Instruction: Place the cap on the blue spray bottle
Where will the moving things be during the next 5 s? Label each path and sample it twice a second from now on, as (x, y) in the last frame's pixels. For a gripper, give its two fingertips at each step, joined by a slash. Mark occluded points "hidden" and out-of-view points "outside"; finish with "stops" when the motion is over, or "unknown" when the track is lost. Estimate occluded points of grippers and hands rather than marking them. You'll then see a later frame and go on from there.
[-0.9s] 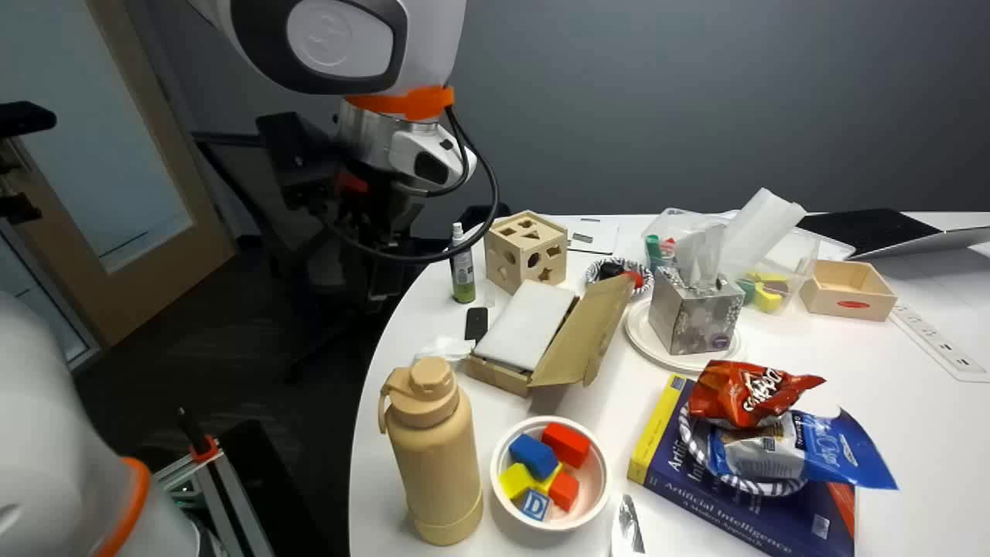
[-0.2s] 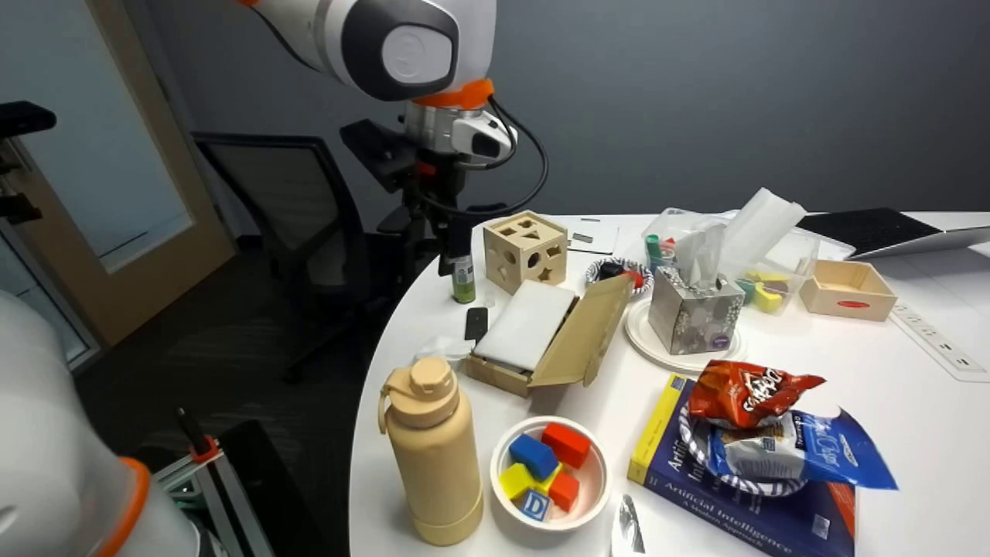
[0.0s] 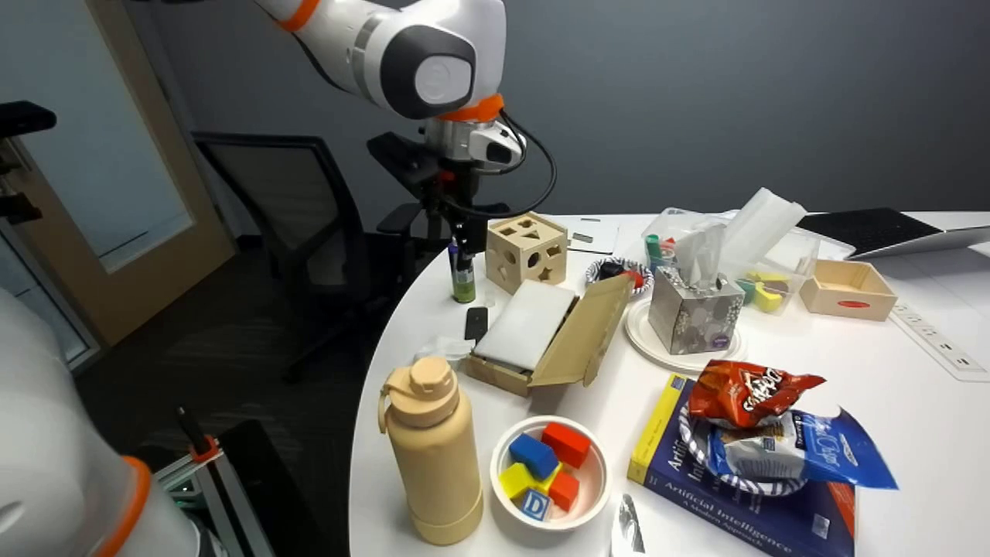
gripper: (464, 269)/(436, 241) (488, 273)/(465, 247) (492, 291)/(472, 266) (491, 295)/(474, 270) (501, 304)/(485, 281) (501, 307)/(486, 284) (507, 305)/(493, 285) (501, 305)/(494, 296) (497, 306)/(490, 296) (494, 304)/(489, 298) (501, 293)/(496, 288)

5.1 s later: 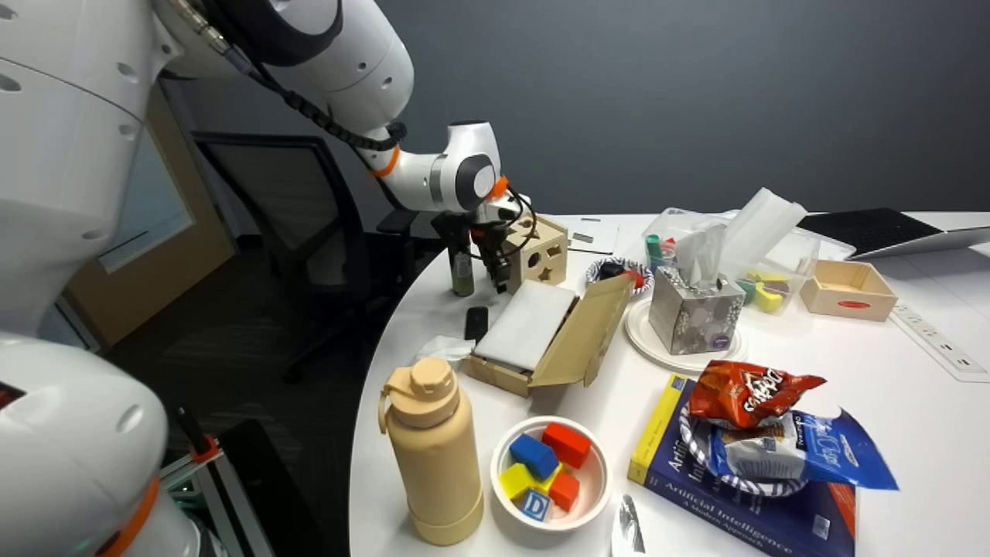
clear plastic cap: (501, 285) (504, 251) (472, 210) (453, 208) (454, 209) (456, 210) (456, 211) (457, 211) (458, 212) (459, 214) (459, 220)
gripper: (502, 290)/(498, 285) (508, 256)/(503, 253) (479, 220)/(473, 216) (455, 215)/(449, 212) (456, 214)/(449, 211) (459, 212)/(452, 208) (460, 212)/(452, 208) (463, 211)/(456, 208) (462, 214)/(455, 211) (465, 215)/(458, 213) (465, 222)/(458, 219)

